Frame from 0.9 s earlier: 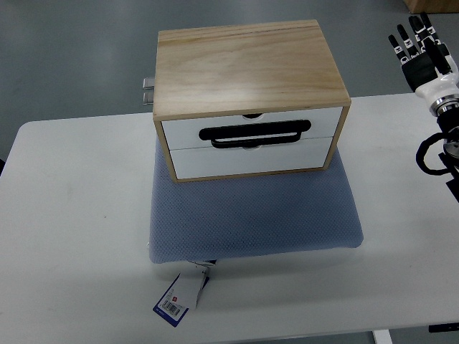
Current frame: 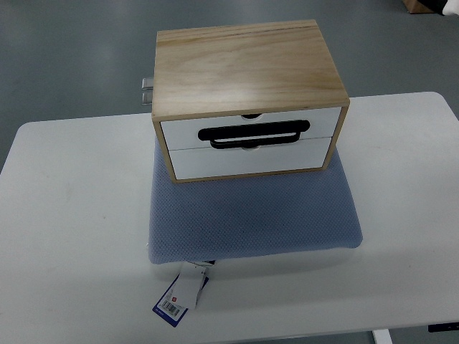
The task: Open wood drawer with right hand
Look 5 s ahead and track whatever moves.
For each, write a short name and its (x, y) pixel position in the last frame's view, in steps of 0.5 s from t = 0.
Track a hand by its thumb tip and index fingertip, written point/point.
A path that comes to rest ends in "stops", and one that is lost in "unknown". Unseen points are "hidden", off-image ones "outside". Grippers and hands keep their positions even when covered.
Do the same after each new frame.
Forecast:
white-front wooden drawer with black handle: (252, 129) (252, 129) (252, 129) (252, 129) (252, 129) (252, 129) (252, 129) (253, 139) (255, 148) (257, 155) (257, 156)
black and white robot hand: outside outside (243, 124)/(203, 75) (240, 147)/(209, 103) (247, 162)/(221, 122) (261, 167)/(236, 127) (269, 175)/(244, 139) (268, 193)/(237, 160) (267, 210)/(229, 180) (266, 226)/(223, 196) outside

